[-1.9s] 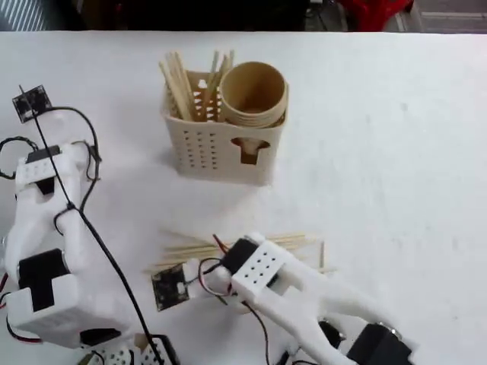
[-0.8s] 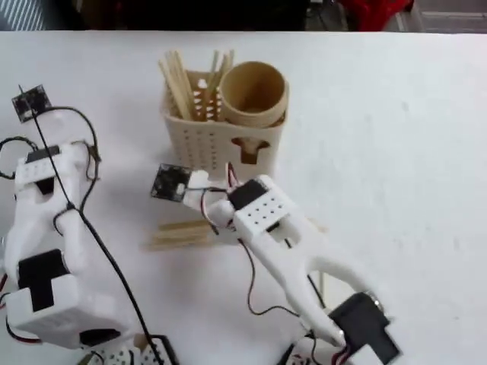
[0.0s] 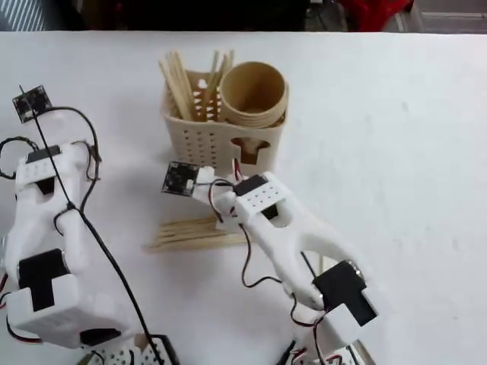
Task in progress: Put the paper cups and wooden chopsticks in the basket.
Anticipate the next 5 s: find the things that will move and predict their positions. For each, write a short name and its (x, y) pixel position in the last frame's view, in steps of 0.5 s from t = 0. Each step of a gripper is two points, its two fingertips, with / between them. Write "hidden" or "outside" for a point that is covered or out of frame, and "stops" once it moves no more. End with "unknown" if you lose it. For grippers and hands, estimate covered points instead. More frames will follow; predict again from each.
wooden chopstick: (231, 220) (230, 220) (230, 220) (230, 221) (230, 221) (212, 163) (181, 65) (168, 58) (175, 69) (193, 89) (204, 95)
right gripper: (234, 228)/(237, 213) (233, 228)/(236, 213) (232, 229)/(234, 213) (231, 230)/(231, 214) (230, 227)/(231, 217) (208, 164)/(211, 156) (170, 61)/(177, 54) (148, 45)/(156, 38) (146, 59)/(164, 44) (171, 117)/(196, 93) (236, 242)/(238, 220)

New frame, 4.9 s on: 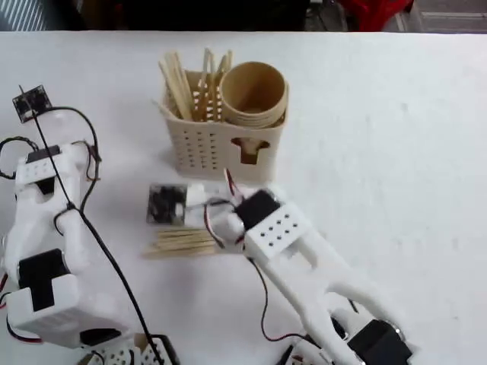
wooden chopstick: (231, 227) (231, 222) (231, 216) (232, 217) (233, 216) (238, 210) (210, 146) (172, 67) (175, 67) (205, 92) (211, 96)
wooden chopstick: (230, 233) (230, 227) (230, 221) (231, 222) (233, 224) (233, 227) stops
wooden chopstick: (231, 236) (231, 231) (232, 226) (236, 226) (238, 228) stops
right gripper: (237, 243)/(238, 221) (235, 238)/(237, 218) (233, 232)/(235, 215) (232, 229)/(236, 214) (233, 223)/(237, 210) (234, 213)/(237, 206) (197, 137)/(203, 130) (149, 44)/(157, 38) (163, 56)/(171, 50) (185, 111)/(202, 93) (234, 233)/(242, 211)

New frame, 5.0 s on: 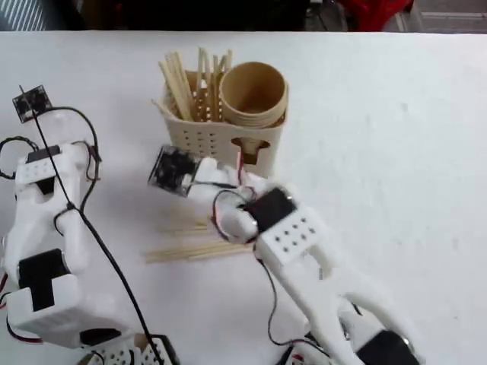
wooden chopstick: (231, 227) (231, 227) (229, 224) (227, 216) (230, 219) (234, 213) (240, 203) (216, 142) (173, 59) (179, 67) (197, 92)
wooden chopstick: (240, 230) (240, 230) (238, 227) (239, 221) (242, 221) (246, 221) (249, 221) stops
wooden chopstick: (227, 230) (227, 230) (228, 227) (228, 221) stops
right gripper: (234, 233)/(242, 211) (224, 243)/(228, 221) (228, 229)/(230, 221) (229, 222)/(232, 212) (230, 226)/(233, 214) (233, 217)/(236, 210) (235, 205)/(238, 198) (201, 133)/(207, 126) (144, 26)/(154, 19) (159, 58)/(168, 49) (211, 174)/(219, 159)

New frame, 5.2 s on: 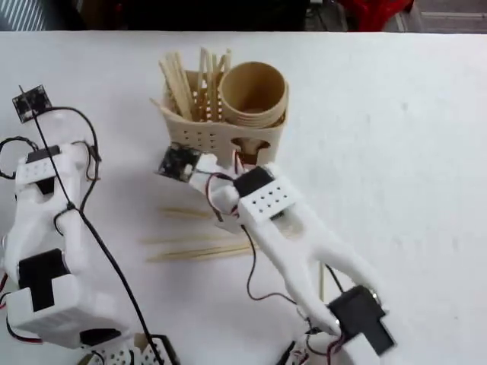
wooden chopstick: (251, 221) (250, 218) (250, 213) (227, 129) (200, 54) (191, 55) (196, 87) (205, 112) (212, 131) stops
right gripper: (232, 221)/(240, 202) (237, 220)/(243, 207) (239, 211)/(243, 205) (208, 108)/(216, 101) (169, 13)/(180, 9) (151, 2)/(162, 0) (145, 5)/(172, 0) (191, 124)/(208, 111) (228, 220)/(237, 201) (228, 226)/(234, 208) (229, 227)/(233, 212)

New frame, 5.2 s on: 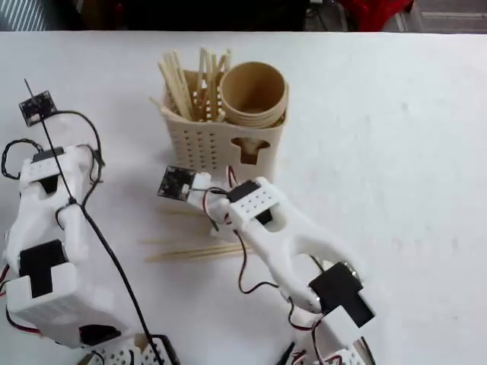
wooden chopstick: (229, 217) (234, 222) (234, 225) (234, 228) (232, 229) (221, 224) (216, 209) (192, 137) (167, 65) (178, 67) (192, 87)
wooden chopstick: (231, 220) (237, 235) stops
right gripper: (229, 227)/(232, 214) (233, 226)/(236, 218) (231, 228)/(235, 221) (230, 231)/(234, 223) (227, 232)/(230, 224) (218, 227)/(221, 219) (211, 210)/(214, 202) (172, 120)/(178, 114) (133, 31)/(142, 25) (154, 37)/(163, 26) (230, 157)/(243, 143)

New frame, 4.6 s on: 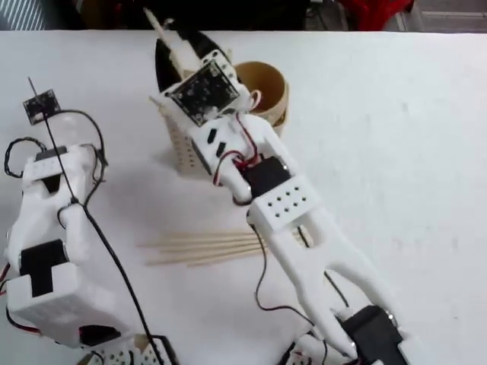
wooden chopstick: (180, 67) (195, 92) (199, 97) stops
wooden chopstick: (234, 234) (234, 234) (234, 234) (234, 234) (234, 234) (234, 233) (234, 232) (234, 230) (233, 227) (226, 219) (221, 211)
wooden chopstick: (211, 240) (211, 240) (211, 240) (211, 240) (211, 240) (211, 240) (211, 240) (211, 240) (210, 238) (208, 228) (207, 217)
left gripper: (72, 185)/(82, 182) (69, 180)/(80, 177) (118, 195)/(127, 205) (176, 209)/(184, 228) (212, 213)/(217, 231) (215, 213)/(221, 231) (215, 215)/(221, 234) (216, 219)/(221, 239) (217, 222)/(221, 240) (218, 216)/(221, 228) (219, 209)/(222, 216)
right gripper: (158, 39)/(167, 27) (248, 186)/(263, 172) (312, 255)/(329, 244) (345, 288)/(362, 282) (342, 296)/(358, 290) stops

